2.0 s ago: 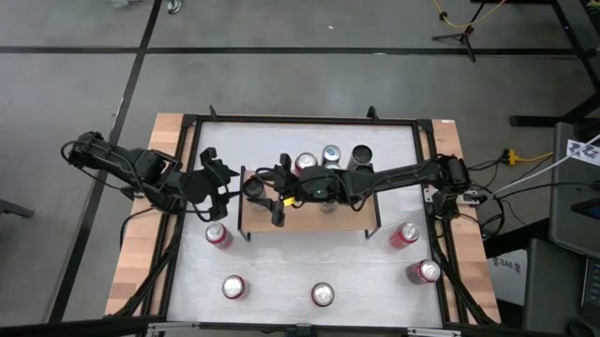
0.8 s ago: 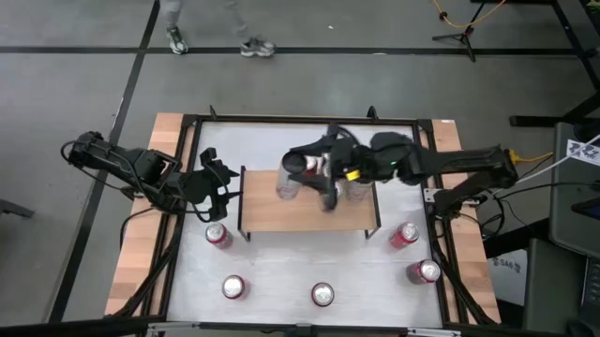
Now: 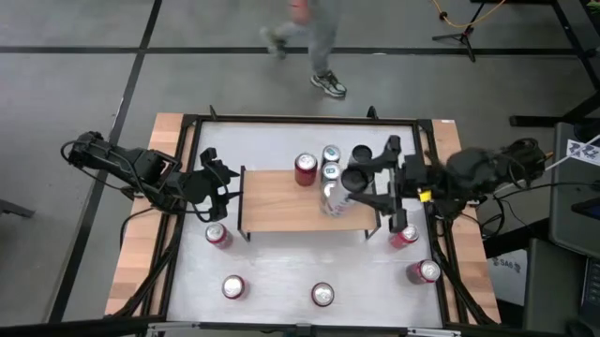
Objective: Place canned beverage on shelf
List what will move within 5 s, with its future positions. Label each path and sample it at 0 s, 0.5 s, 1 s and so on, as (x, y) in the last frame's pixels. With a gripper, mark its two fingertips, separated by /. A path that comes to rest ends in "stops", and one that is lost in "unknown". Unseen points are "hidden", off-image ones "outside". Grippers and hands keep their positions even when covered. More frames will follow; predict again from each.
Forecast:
clear bottle with black lid: (345, 192) (355, 209) (355, 213) (359, 211) (373, 202) (380, 198) (378, 203) (371, 208) (367, 210) stops
robot's right gripper: (348, 193)/(348, 169) (357, 218)/(357, 193) (350, 222)/(352, 199) (353, 215)/(357, 194) (362, 208)/(367, 186) (379, 193)/(384, 172) (375, 200)/(378, 182) (371, 207)/(372, 188) (361, 214)/(363, 195) stops

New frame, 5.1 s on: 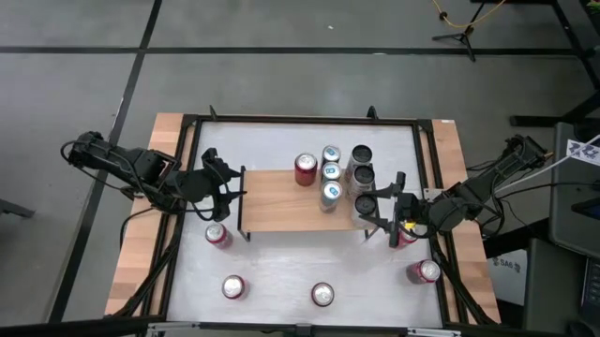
robot's right gripper: (360, 215)/(363, 196) (360, 217)/(362, 197) (360, 217)/(362, 197) (360, 217)/(362, 198) (360, 218)/(363, 193) (359, 219)/(363, 192) (365, 214)/(369, 187) (380, 217)/(376, 188) (394, 243)/(378, 213) (391, 248)/(374, 219) (401, 257)/(381, 228)

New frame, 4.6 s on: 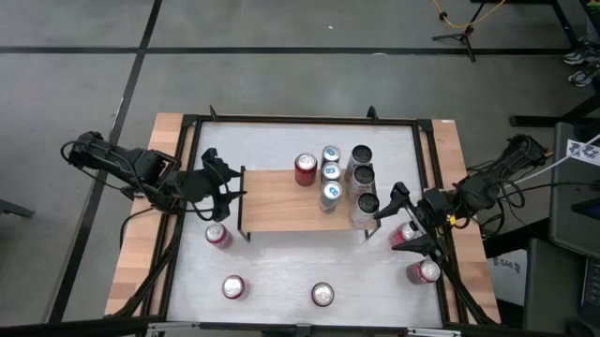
red soda can: (404, 235) (404, 235) (404, 235) (404, 235) (404, 235) (404, 235) (404, 235) (404, 239) (404, 242) (397, 253) (384, 267)
robot's right gripper: (392, 249)/(374, 221) (403, 261)/(384, 232) (402, 267)/(394, 235) (408, 254)/(410, 226) (409, 249)/(413, 223) (410, 245)/(413, 221) (405, 244)/(408, 221) (402, 249)/(404, 226) (403, 252)/(405, 231) (398, 261)/(398, 242) (386, 275)/(386, 255)

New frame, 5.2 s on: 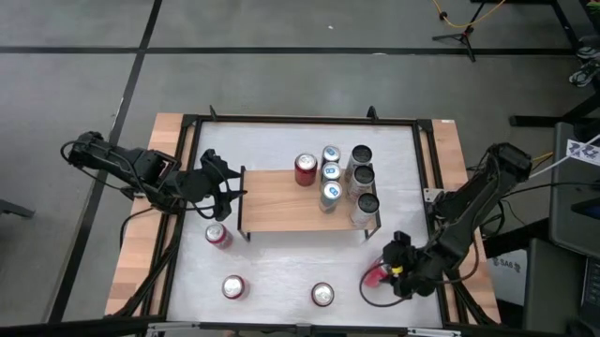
red soda can: (379, 272) (361, 269) (344, 266) (326, 262) (326, 262) (328, 266) stops
robot's right gripper: (380, 279)/(381, 259) (360, 286)/(364, 266) (342, 282)/(349, 261) (326, 268)/(335, 250) (325, 268)/(334, 249) (326, 272)/(334, 254) (326, 272)/(334, 254) (326, 272)/(334, 254) (325, 274)/(335, 252) (326, 275)/(336, 253) (330, 276)/(340, 252)

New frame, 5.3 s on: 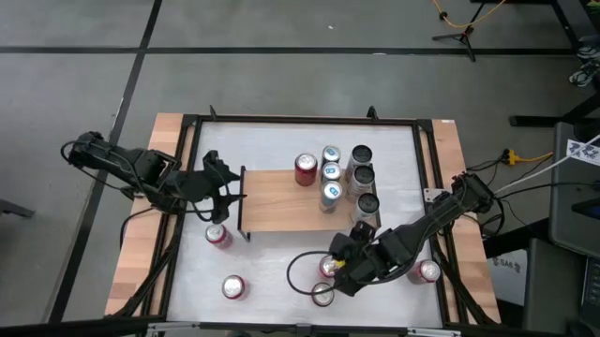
robot's left gripper: (244, 180)/(247, 195) (253, 189)/(255, 214) (300, 228)/(298, 256) (324, 244)/(320, 272) (335, 247)/(333, 279) (336, 247)/(333, 278) (337, 251)/(335, 279) (331, 250)/(330, 278) (330, 252)/(329, 280) stops
robot's right gripper: (334, 269)/(344, 245) (346, 276)/(354, 248) (364, 271)/(370, 242) (382, 280)/(384, 248) (391, 264)/(395, 232) (385, 257)/(392, 228) stops

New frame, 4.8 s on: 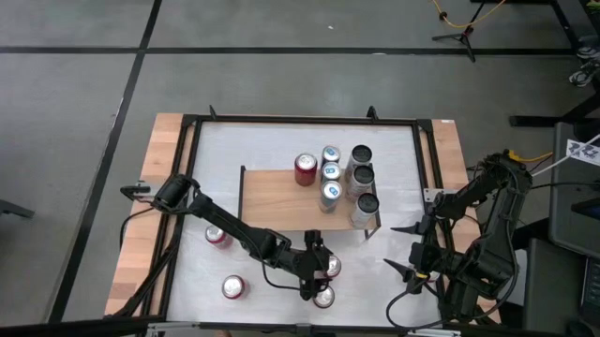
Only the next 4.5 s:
red soda can: (329, 268) (329, 268) (336, 265) (338, 268) (324, 254) (300, 229) (279, 205) (274, 194) (275, 189) (275, 188)
robot's left gripper: (333, 253)/(332, 277) (332, 257)/(331, 277) (339, 253)/(338, 273) (344, 258)/(341, 280) (329, 244)/(324, 268) (295, 205)/(291, 229) (283, 194)/(280, 215) (277, 182)/(275, 201) (278, 175)/(276, 197) (278, 174)/(276, 197)

